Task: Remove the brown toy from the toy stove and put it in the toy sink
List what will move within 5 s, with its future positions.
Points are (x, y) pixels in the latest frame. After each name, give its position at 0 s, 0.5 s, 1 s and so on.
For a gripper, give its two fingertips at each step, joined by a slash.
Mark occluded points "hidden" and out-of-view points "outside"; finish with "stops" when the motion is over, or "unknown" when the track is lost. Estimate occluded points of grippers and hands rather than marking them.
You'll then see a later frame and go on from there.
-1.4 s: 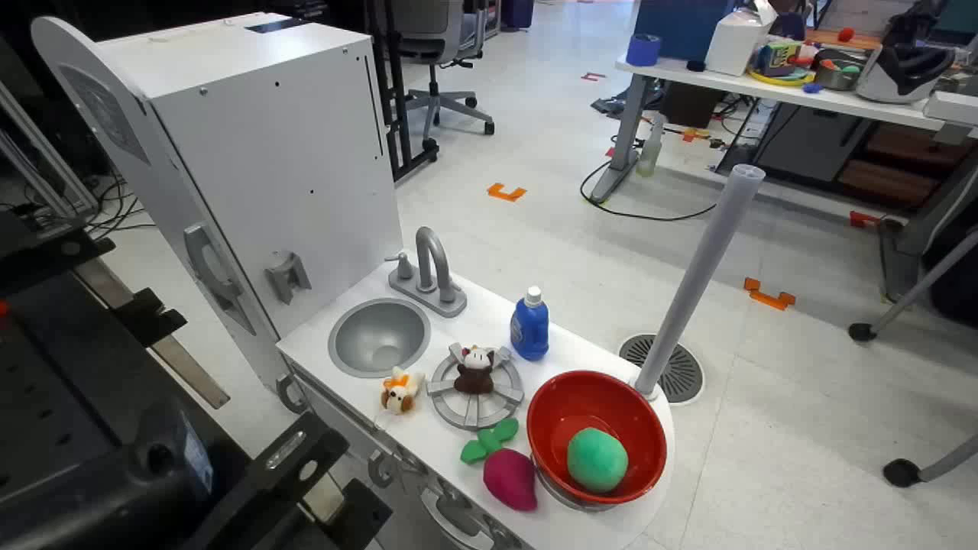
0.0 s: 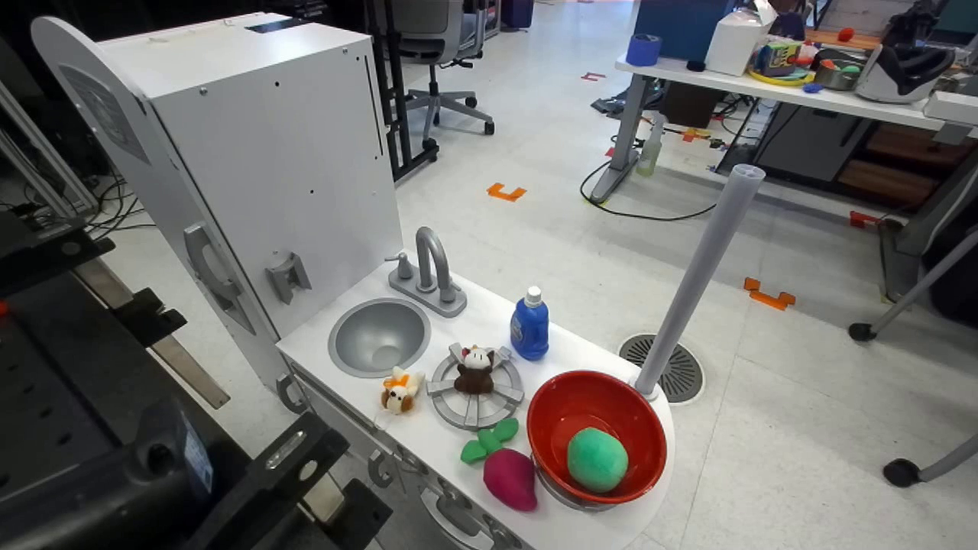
brown and white plush toy: (474, 370) (474, 370) (474, 370) (474, 370) (474, 370) (474, 370) (467, 366) (443, 350) (419, 334) (396, 332) (395, 353)
gripper: outside outside outside (534, 178)/(455, 155) (522, 318)/(464, 288) (488, 373)/(440, 348) (492, 370)/(462, 354) (493, 376)/(487, 372) (450, 334)/(444, 332) (402, 328)/(396, 326) (406, 346)/(400, 345)

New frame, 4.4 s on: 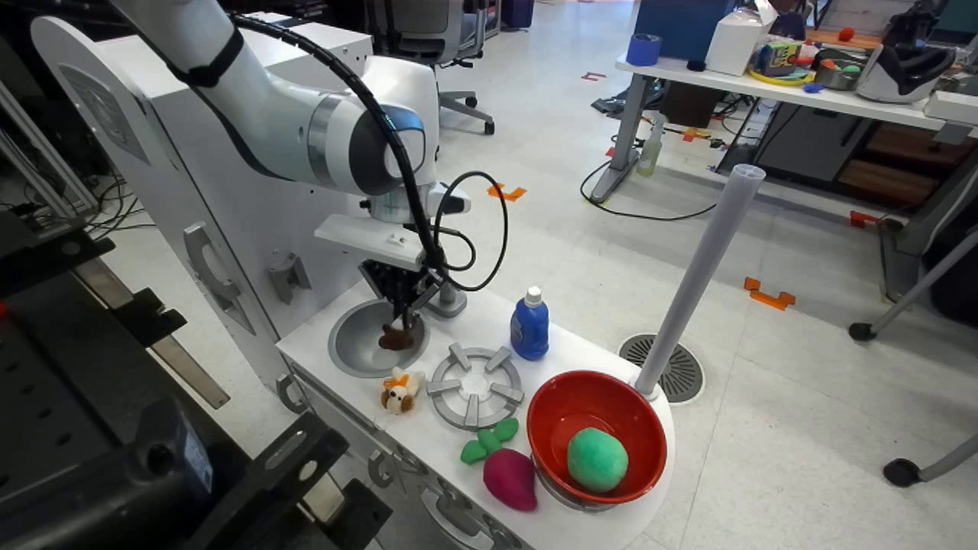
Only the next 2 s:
brown and white plush toy: (397, 327) (393, 352) (404, 357) (402, 357) (390, 354)
gripper: (407, 323)/(402, 321) (403, 346)/(397, 345) (425, 349)/(399, 346) (410, 348)/(359, 339) (412, 366)/(358, 346)

